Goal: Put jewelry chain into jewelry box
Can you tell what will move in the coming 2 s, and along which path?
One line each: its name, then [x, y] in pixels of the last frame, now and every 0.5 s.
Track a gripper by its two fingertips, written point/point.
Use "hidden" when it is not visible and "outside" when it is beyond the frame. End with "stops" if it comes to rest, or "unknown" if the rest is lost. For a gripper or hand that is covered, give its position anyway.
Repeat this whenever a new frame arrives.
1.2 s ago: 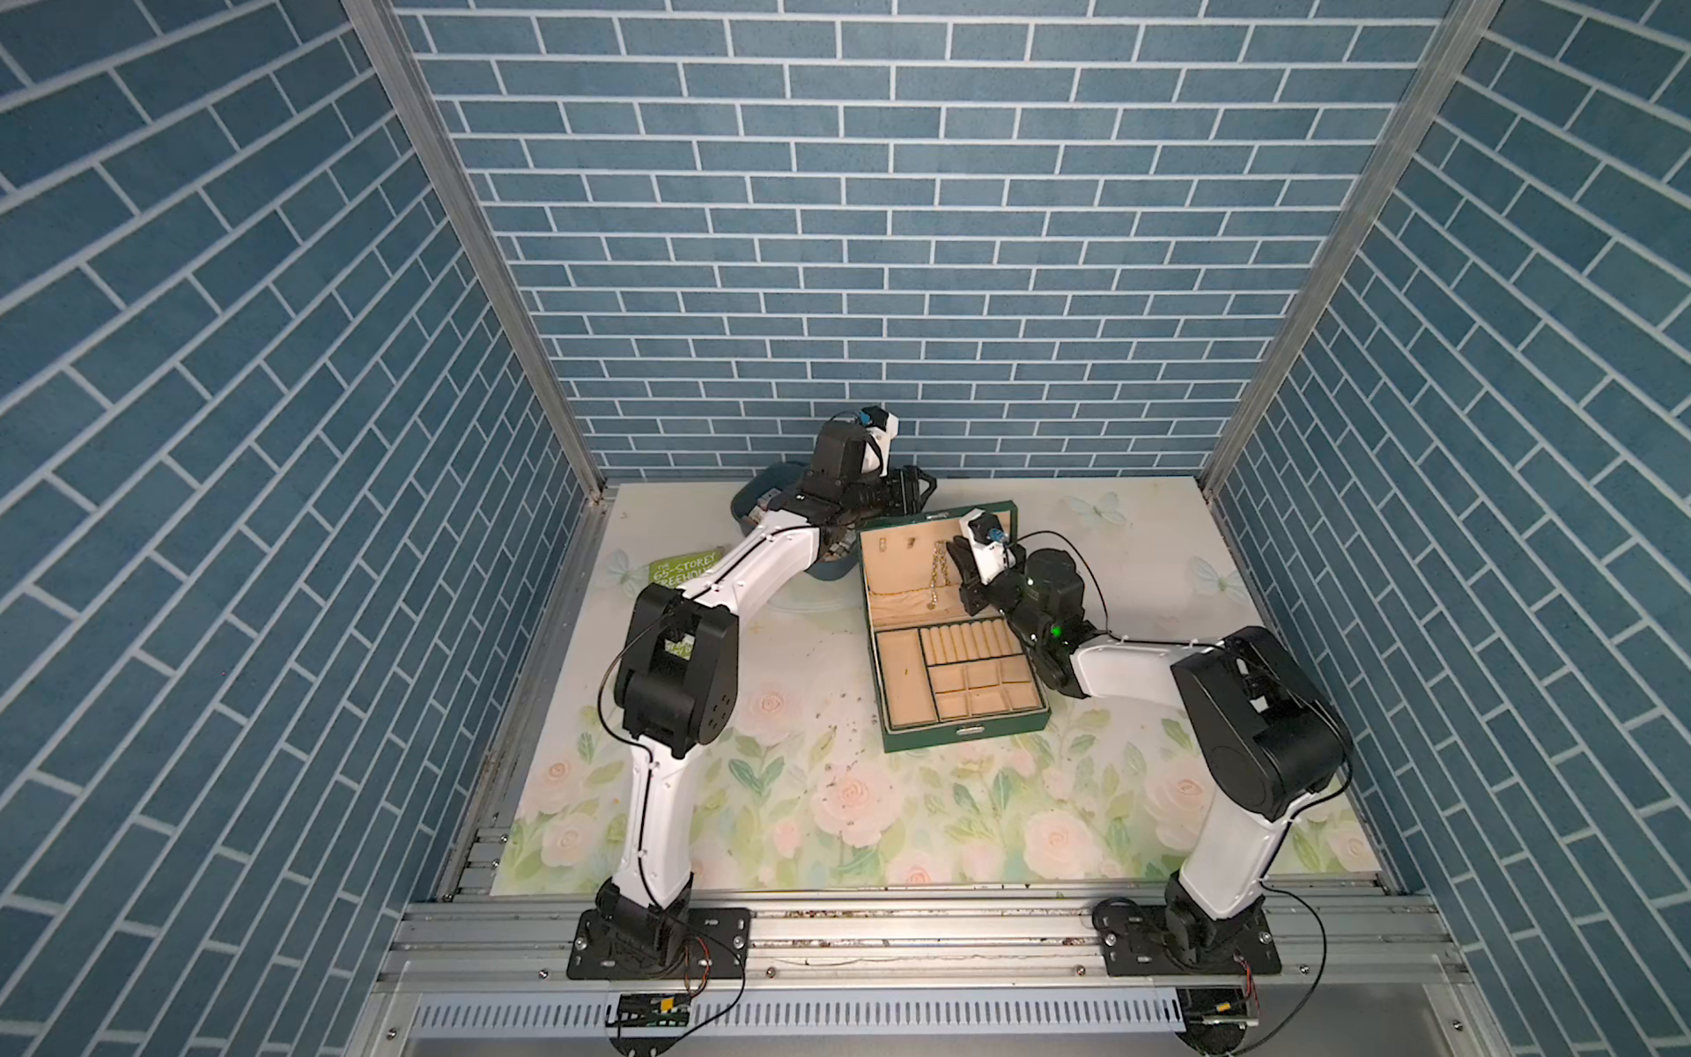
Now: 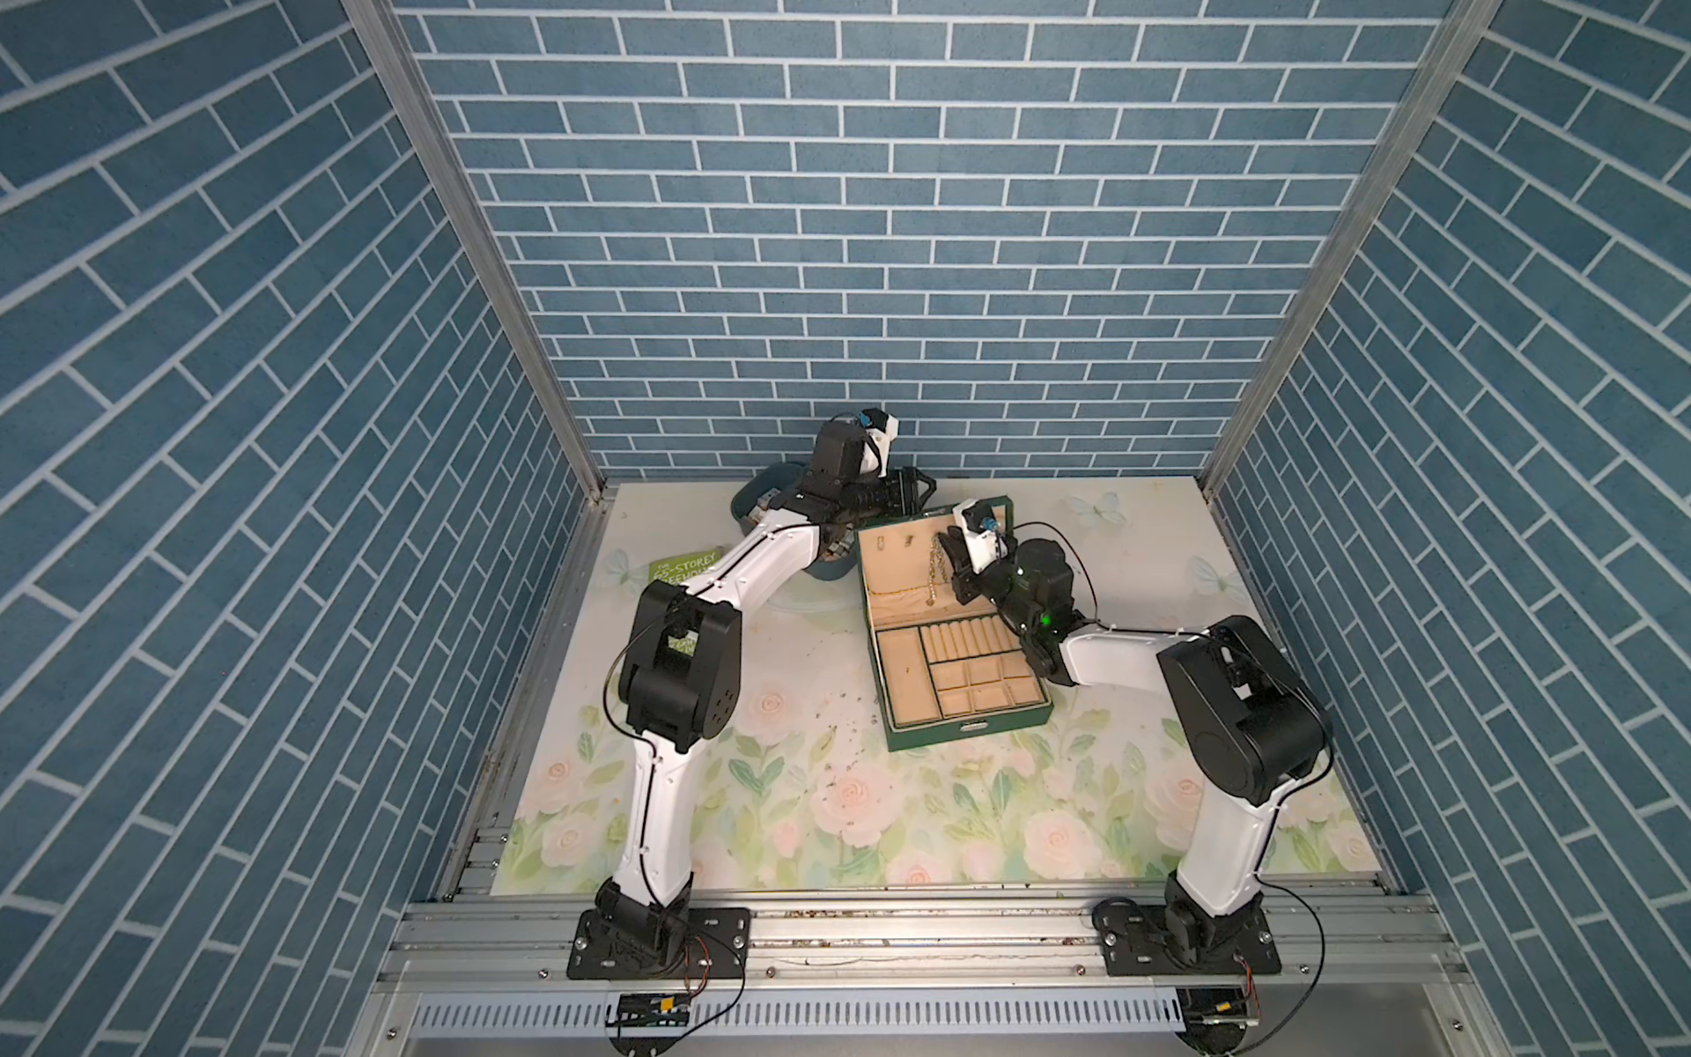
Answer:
robot's left gripper: [906, 486]/[935, 485] [895, 485]/[938, 483] [834, 460]/[893, 450] [672, 585]/[741, 567] [668, 630]/[735, 630]
robot's right gripper: [940, 536]/[948, 530] [950, 546]/[961, 540] [1001, 537]/[1065, 528] [1155, 575]/[1228, 601] [1141, 635]/[1212, 648]

